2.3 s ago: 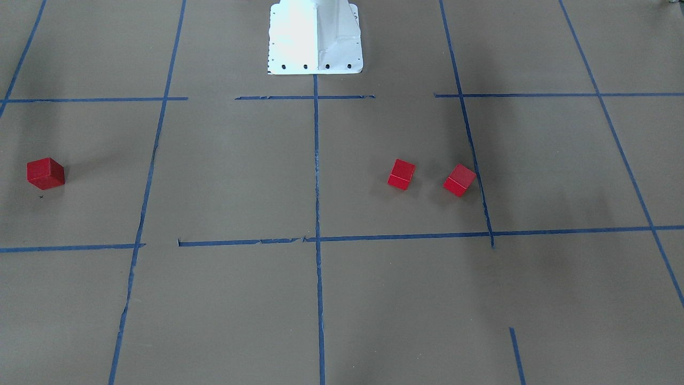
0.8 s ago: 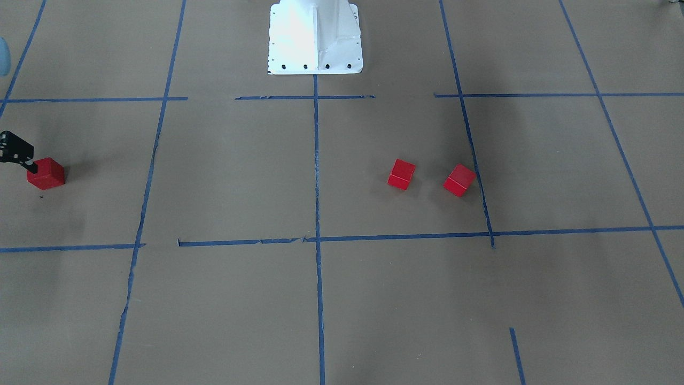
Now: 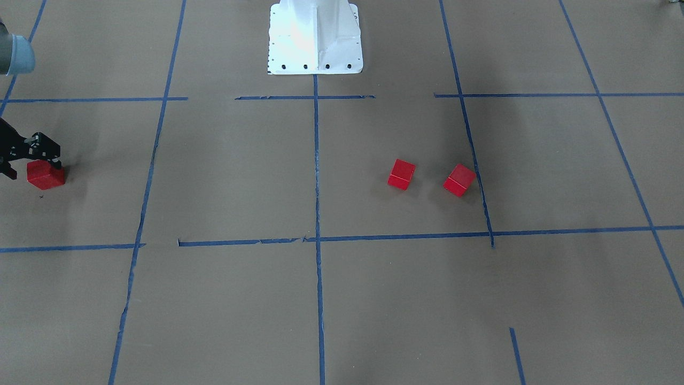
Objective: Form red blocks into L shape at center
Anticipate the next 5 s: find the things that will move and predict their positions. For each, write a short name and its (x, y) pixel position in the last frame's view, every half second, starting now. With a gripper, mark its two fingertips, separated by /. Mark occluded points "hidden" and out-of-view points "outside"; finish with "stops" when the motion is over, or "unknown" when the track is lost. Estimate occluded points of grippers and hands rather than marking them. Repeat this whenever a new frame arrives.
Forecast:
red block: (46, 173) (48, 174) (77, 174) (162, 173) (246, 172) (277, 168) (307, 163) (318, 161) stops
robot's left gripper: outside outside outside outside outside outside outside outside outside outside outside/(657, 130)
robot's right gripper: (41, 158)/outside (46, 159)/(5, 167) (56, 163)/(30, 168) (141, 167)/(115, 172) (250, 166)/(227, 168) (316, 163)/(294, 162) (322, 159)/(301, 158) (323, 158)/(301, 157) (337, 156)/(300, 155) (318, 180)/(277, 180) (215, 221)/(166, 226)

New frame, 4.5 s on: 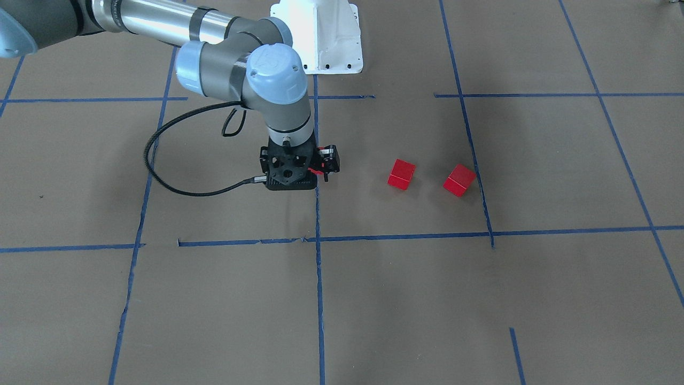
red block: (402, 174) (402, 174) (402, 174) (402, 174) (402, 174) (402, 174) (401, 174) (397, 174) (393, 174) (359, 184) (333, 190)
robot's left gripper: outside outside/(657, 130) (598, 167)/(558, 147) (523, 169)/(484, 152) (451, 166)/(414, 152) (425, 172)/(389, 160) (420, 175)/(385, 165) (414, 179)/(382, 169) (402, 181)/(382, 175) (381, 184)/(359, 181) (340, 199)/(318, 197)
robot's right gripper: (318, 180)/(277, 180) (215, 221)/(166, 226) (35, 236)/outside outside outside outside stops

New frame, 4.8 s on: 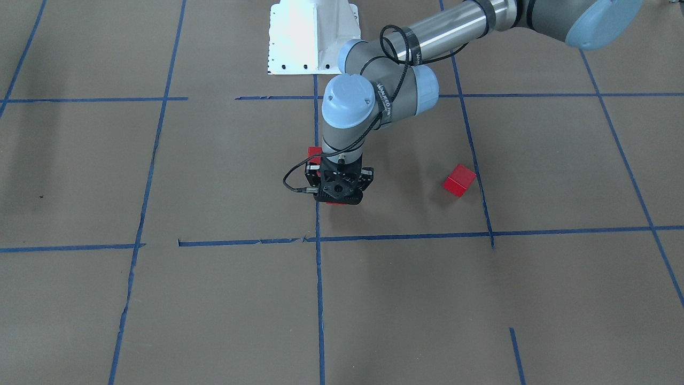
red block: (336, 190) (327, 189) (317, 188) (317, 187) (316, 186) (315, 184) (315, 182) (315, 182) (317, 180) (318, 177) (315, 173)
robot's left gripper: (350, 196)/(328, 194) (332, 197)/(310, 195) (329, 194)/(308, 192) (330, 193)/(308, 192) (329, 192)/(308, 191) (327, 190)/(306, 189) (326, 188)/(305, 187) (326, 187)/(305, 186) (329, 185)/(308, 184) (328, 183)/(307, 182) (325, 180)/(304, 179)

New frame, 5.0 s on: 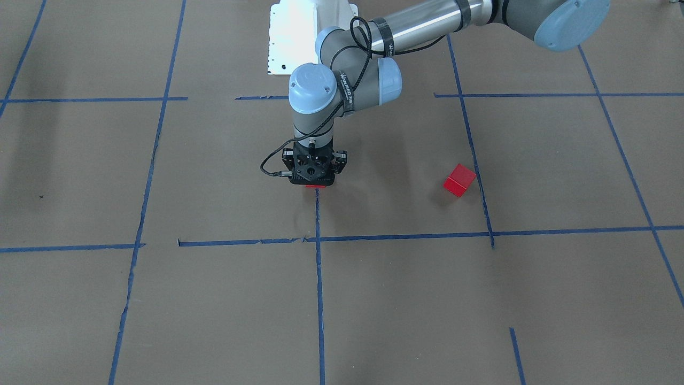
robot's left gripper: (325, 180)/(304, 179) (327, 180)/(303, 178) (331, 176)/(294, 174) (364, 182)/(326, 175) (440, 189)/(404, 171) (473, 191)/(439, 169) (476, 192)/(442, 172) (475, 192)/(442, 174) (470, 190)/(438, 172) (467, 190)/(441, 175) (456, 187)/(436, 177)

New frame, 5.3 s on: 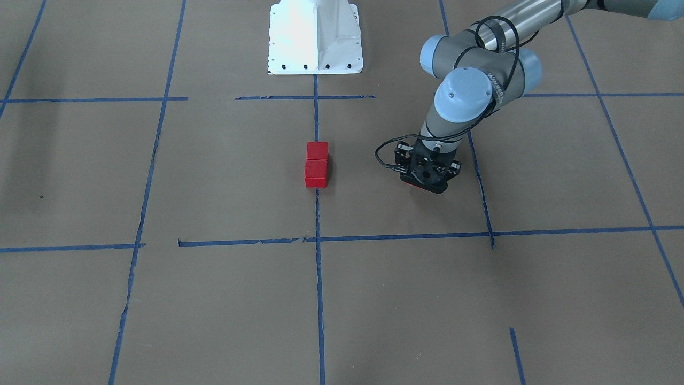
red block: hidden (362, 166) (360, 167) (356, 169) (352, 171) (349, 171) (346, 171) (344, 172) (342, 173) stops
robot's left gripper: (427, 182)/(407, 175) (378, 169)/(356, 167) (363, 177)/(341, 175) (362, 173)/(341, 177) (360, 169)/(349, 185) (349, 159)/(342, 176) (351, 164)/(345, 181) (351, 163)/(346, 181) (349, 164)/(345, 182) (346, 169)/(344, 188) (344, 169)/(342, 188)

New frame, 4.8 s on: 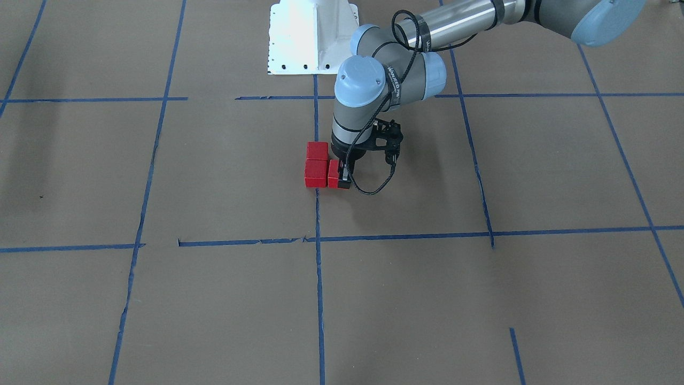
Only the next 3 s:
robot's left gripper: (344, 169)/(342, 188) (345, 162)/(338, 190) (347, 158)/(340, 190) (372, 145)/(355, 175) (404, 133)/(380, 158) (454, 135)/(421, 148) (563, 153)/(523, 153)

